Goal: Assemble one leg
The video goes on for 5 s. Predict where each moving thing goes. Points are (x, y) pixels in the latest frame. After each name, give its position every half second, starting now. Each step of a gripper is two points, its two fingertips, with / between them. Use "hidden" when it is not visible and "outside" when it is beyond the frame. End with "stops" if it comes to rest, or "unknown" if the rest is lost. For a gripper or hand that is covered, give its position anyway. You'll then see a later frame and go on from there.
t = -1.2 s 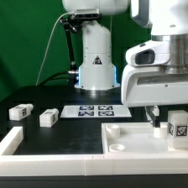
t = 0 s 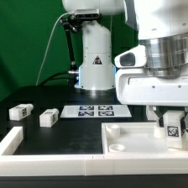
white table leg with tags: (174, 130) (176, 130) (178, 131) (178, 131) (178, 131) (178, 131) (177, 131) (175, 131) (177, 131) stops
gripper: (166, 127)/(183, 127) (170, 126)/(180, 129) (174, 125)/(179, 130) (167, 123)/(186, 132) (163, 125)/outside (160, 127)/outside (165, 128)/outside (168, 127)/(184, 127) (171, 126)/(183, 129) (176, 125)/(181, 130) (180, 124)/(181, 130)

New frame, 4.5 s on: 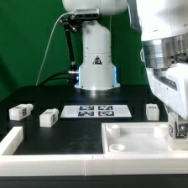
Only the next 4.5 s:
gripper: (176, 125)/(181, 130) (180, 124)/(181, 130) (174, 121)/outside (169, 122)/outside (162, 124)/outside (166, 125)/outside (169, 125)/(185, 125) (170, 124)/(183, 127) (173, 123)/(180, 128) (176, 122)/(176, 127)

